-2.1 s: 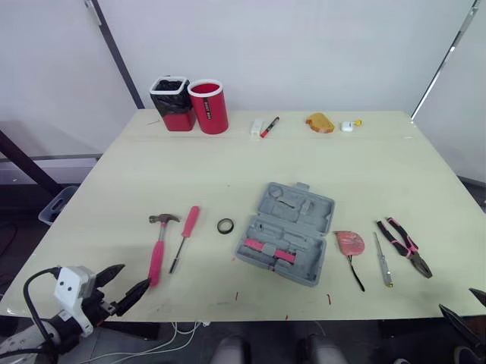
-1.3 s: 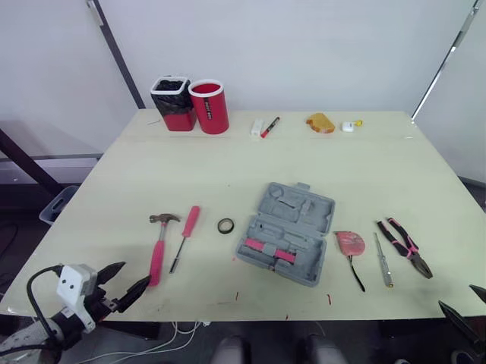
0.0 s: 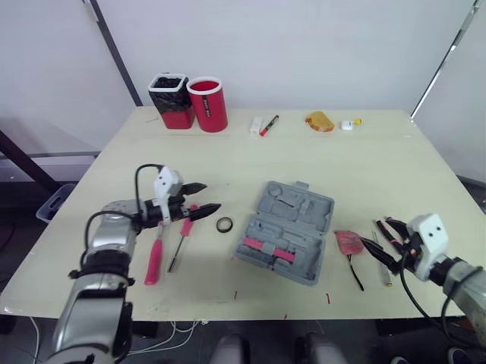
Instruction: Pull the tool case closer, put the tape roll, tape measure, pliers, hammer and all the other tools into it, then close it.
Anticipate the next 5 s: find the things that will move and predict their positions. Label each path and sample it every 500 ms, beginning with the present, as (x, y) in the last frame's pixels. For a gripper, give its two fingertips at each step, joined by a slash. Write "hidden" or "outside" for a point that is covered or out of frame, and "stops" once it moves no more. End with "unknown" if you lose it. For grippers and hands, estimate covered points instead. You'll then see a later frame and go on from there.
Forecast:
grey tool case: (286, 233) (286, 233) (286, 232) (285, 231) (284, 231) (283, 236) (283, 248) (284, 257) (284, 264) (282, 267) (283, 269)
left gripper: (207, 186)/(222, 204) (247, 202)/(248, 204) (249, 206)/(249, 208) (250, 209)/(251, 212) (252, 213)/(253, 215) (253, 221)/(253, 222) (251, 233)/(251, 234) (250, 243)/(250, 245) (249, 253)/(249, 254) stops
right gripper: (385, 220)/(360, 237) (340, 223)/(339, 226) (333, 225)/(333, 228) (327, 228)/(326, 230) (320, 231)/(320, 232) (318, 234)/(318, 236) (319, 245)/(319, 246) (320, 253)/(320, 254) (320, 258)/(320, 260) stops

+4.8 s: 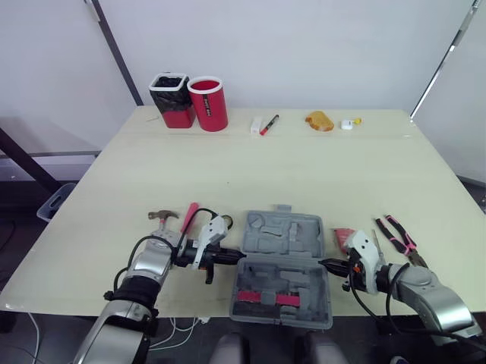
grey tool case: (282, 268) (284, 270) (283, 272) (283, 275) (282, 279) (281, 283) stops
left gripper: (246, 255)/(246, 256) (248, 258)/(248, 259) (247, 260)/(247, 261) (247, 262)/(247, 263) (245, 266)/(245, 267) (245, 270)/(245, 271) (245, 271)/(245, 273) (245, 271)/(245, 273) (233, 267)/(234, 269) (190, 248)/(191, 250) (127, 261)/(147, 272)
right gripper: (318, 261)/(318, 262) (319, 262)/(319, 264) (319, 265)/(319, 267) (320, 269)/(320, 270) (319, 273)/(319, 274) (319, 276)/(319, 278) (319, 277)/(319, 278) (323, 277)/(323, 279) (343, 271)/(342, 273) (395, 276)/(394, 278) (462, 294)/(433, 304)

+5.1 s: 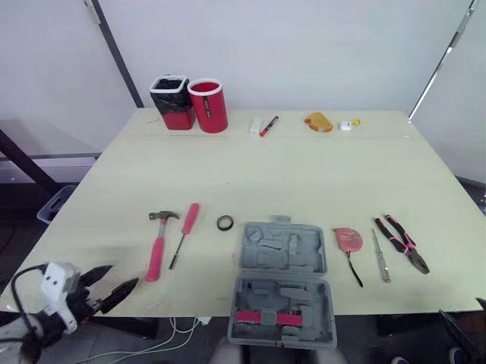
black tape roll: (225, 223) (225, 223) (225, 222) (226, 222) hidden hidden hidden (251, 227) (257, 232) stops
left gripper: (113, 265)/(139, 278) (148, 244)/(163, 265) (183, 222)/(186, 252) (207, 212)/(209, 243) (220, 210)/(214, 246) (226, 213)/(218, 236) (226, 214)/(221, 230) (251, 217)/(246, 232) (261, 223)/(257, 239) stops
right gripper: (476, 298)/(440, 310) (434, 269)/(406, 289) (392, 240)/(373, 268) (364, 229)/(351, 262) (363, 234)/(351, 269) (361, 232)/(350, 268) (359, 229)/(349, 265) (373, 231)/(362, 265) (379, 235)/(368, 268) stops

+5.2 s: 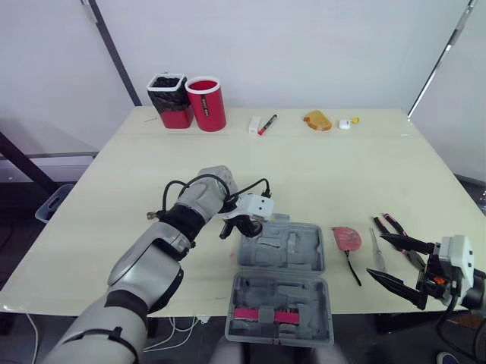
left gripper: (257, 222)/(253, 237) (257, 222)/(253, 237) (257, 222)/(253, 237) (259, 225)/(254, 239) (267, 219)/(264, 232) (269, 219)/(268, 231) (265, 226)/(265, 239) (263, 223)/(264, 235) (238, 213)/(240, 222) (174, 223)/(187, 232) (123, 249)/(148, 258)
right gripper: (379, 236)/(366, 268) (379, 236)/(366, 269) (378, 236)/(365, 269) (378, 235)/(364, 268) (375, 233)/(361, 265) (371, 231)/(356, 263) (368, 231)/(352, 263) (368, 230)/(351, 261) (390, 232)/(370, 259) (439, 253)/(413, 272) (467, 279)/(440, 296)

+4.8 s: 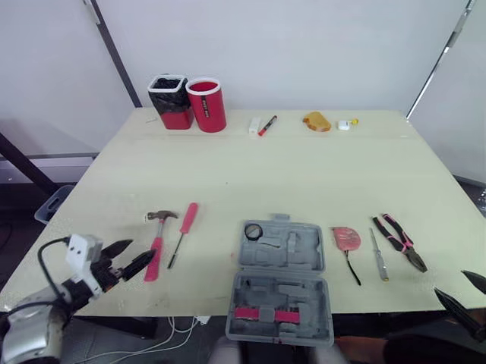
pink tape measure: (346, 239) (345, 239) (345, 239) (345, 239) (345, 238) (345, 239) (345, 248) (345, 268) (345, 276) stops
left gripper: (133, 240)/(156, 249) (109, 264)/(136, 271) (148, 237)/(169, 254) (210, 216)/(217, 246) (245, 217)/(241, 254) (251, 221)/(244, 260) (251, 222)/(243, 261) (252, 223)/(243, 264) (252, 224)/(243, 265) (249, 226)/(239, 269) (244, 231)/(234, 275)
right gripper: (462, 271)/(434, 288) (475, 290)/(448, 309) (459, 271)/(434, 293) (409, 234)/(380, 252) (368, 243)/(340, 257) (348, 258)/(339, 257) (349, 268)/(346, 269) (345, 288)/(342, 290) (360, 284)/(351, 308) (362, 271)/(354, 309) (348, 264)/(347, 301)

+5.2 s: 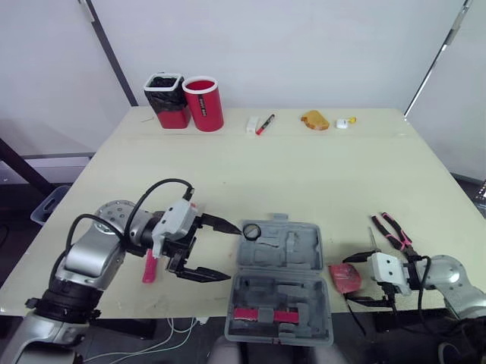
pink tape measure: (345, 278) (345, 279) (345, 280) (356, 259) (341, 242) (318, 233) (309, 236) (305, 237) stops
left gripper: (242, 233)/(232, 278) (242, 235)/(231, 280) (241, 236)/(231, 281) (242, 233)/(232, 278) (235, 226)/(229, 268) (225, 218)/(222, 258) (218, 215)/(216, 254) stops
right gripper: (342, 261)/(345, 297) (340, 262)/(344, 295) (338, 264)/(343, 295) (350, 244)/(350, 273) (338, 229)/(336, 255) (317, 222)/(314, 247) (309, 224)/(305, 250) (305, 222)/(303, 252) (306, 218)/(303, 252) (318, 212)/(311, 243) (306, 217)/(299, 233)

